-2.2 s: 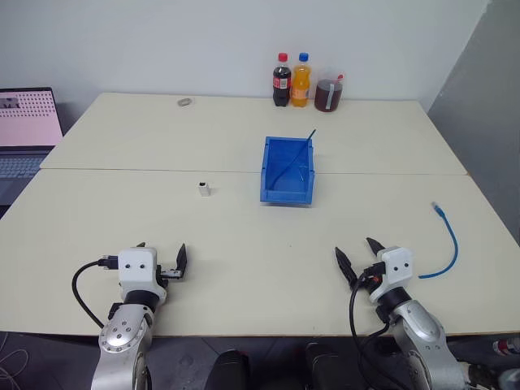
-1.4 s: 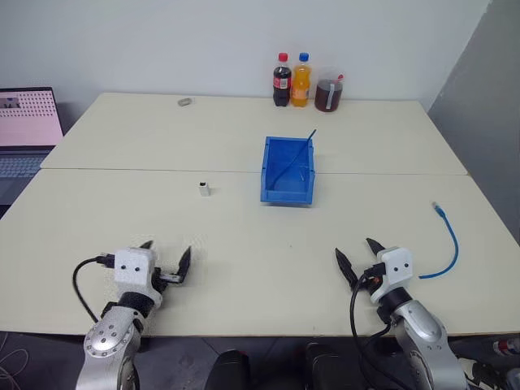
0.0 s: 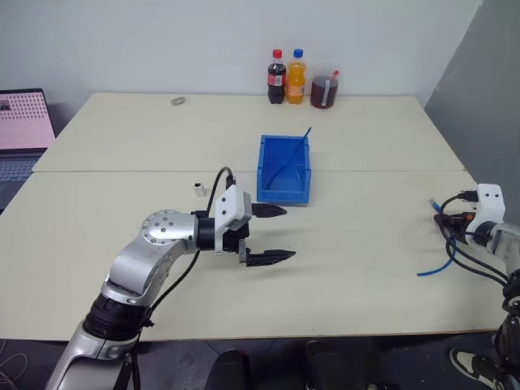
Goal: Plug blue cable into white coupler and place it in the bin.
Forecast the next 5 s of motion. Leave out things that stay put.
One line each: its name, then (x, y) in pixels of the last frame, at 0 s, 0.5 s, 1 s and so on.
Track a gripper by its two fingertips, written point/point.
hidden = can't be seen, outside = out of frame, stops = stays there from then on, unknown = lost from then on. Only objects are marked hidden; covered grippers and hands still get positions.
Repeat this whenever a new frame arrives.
blue network cable with clear plug: (452, 242) (401, 249) (338, 260) (303, 260) (292, 260) (292, 260) (293, 258) (314, 227) (347, 183) (355, 177) (357, 177)
left gripper: (288, 212)/(296, 253) (253, 225)/(264, 262) (208, 242)/(221, 275) (196, 246)/(210, 277) (210, 243)/(224, 274) (234, 245)/(244, 270) (243, 256)/(247, 267) (258, 240)/(261, 244) (279, 211)/(281, 216) (281, 210)/(283, 216) (284, 211)/(286, 217)
right gripper: (435, 220)/(434, 215) (376, 232)/(375, 228) (298, 247)/(298, 243) (263, 255)/(264, 242) (269, 270)/(270, 242) (289, 277)/(293, 241) (294, 264)/(303, 230) (291, 254)/(304, 226) (280, 239)/(294, 220) (279, 216)/(291, 204) (280, 212)/(286, 205)

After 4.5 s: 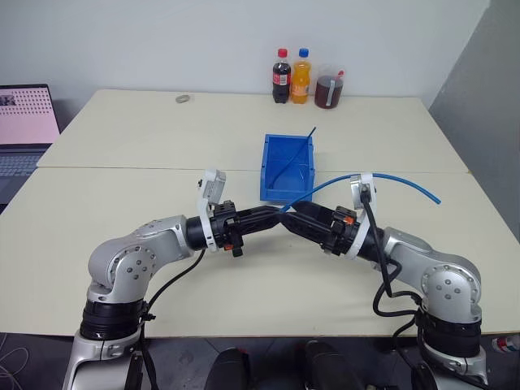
blue network cable with clear plug: (355, 177) (357, 177) (356, 177) (355, 179) (357, 182) (355, 183) (356, 181) (358, 184) (352, 197) (328, 207) (303, 204)
small white coupler: (202, 188) (202, 188) (202, 188) (201, 187) (203, 187) (204, 187) (205, 186) (209, 194) (233, 225) (254, 251) (252, 251)
left gripper: (281, 210)/(283, 216) (284, 211)/(286, 217) (279, 216)/(284, 225) (245, 221)/(261, 236) (203, 213)/(230, 222) (190, 195)/(217, 198) (199, 186)/(219, 188) (208, 192)/(219, 196) (236, 223)/(243, 232) (259, 248)/(264, 263) (258, 248)/(263, 263)
right gripper: (279, 216)/(291, 204) (280, 212)/(286, 205) (281, 210)/(282, 207) (283, 213)/(285, 210) (285, 217)/(288, 214) (283, 221)/(285, 217) (282, 219)/(284, 216) (284, 223)/(287, 219) (282, 237)/(284, 232) (267, 247)/(270, 239) (250, 243)/(253, 235)

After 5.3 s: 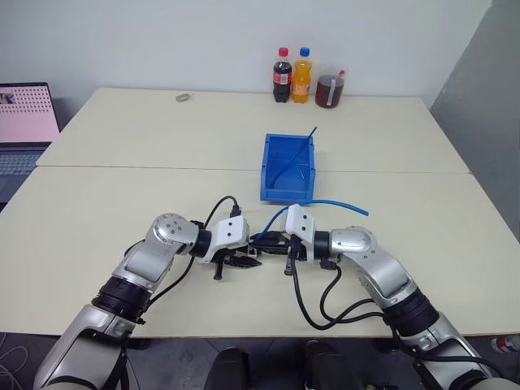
blue network cable with clear plug: (301, 205) (301, 205) (300, 205) (297, 204) (292, 204) (285, 203) (282, 206) (275, 203) (271, 206) (271, 213) (276, 215)
small white coupler: (252, 251) (251, 251) (250, 252) (250, 252) (250, 252) (249, 251) (246, 253) (243, 255) (241, 257) stops
left gripper: (258, 248)/(262, 263) (256, 248)/(261, 264) (256, 249)/(261, 264) (256, 249)/(261, 264) (256, 249)/(261, 264) (256, 249)/(260, 264) (253, 250)/(258, 266) (250, 252)/(255, 267) (249, 253)/(253, 269) stops
right gripper: (249, 244)/(251, 236) (249, 247)/(251, 239) (249, 249)/(252, 242) (248, 250)/(250, 242) (248, 251)/(249, 244) (243, 249)/(245, 242) (241, 251)/(243, 244) (238, 252)/(240, 245) (236, 253)/(238, 246) stops

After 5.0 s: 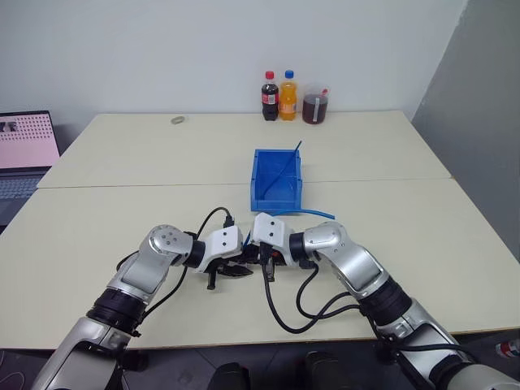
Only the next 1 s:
blue network cable with clear plug: (276, 215) (289, 217) (309, 180)
small white coupler: (243, 260) (246, 266) (253, 229)
left gripper: (249, 257)/(253, 272) (245, 249)/(249, 275) (238, 229)/(246, 262)
right gripper: (236, 258)/(238, 250) (245, 258)/(247, 250) (255, 214)/(258, 210)

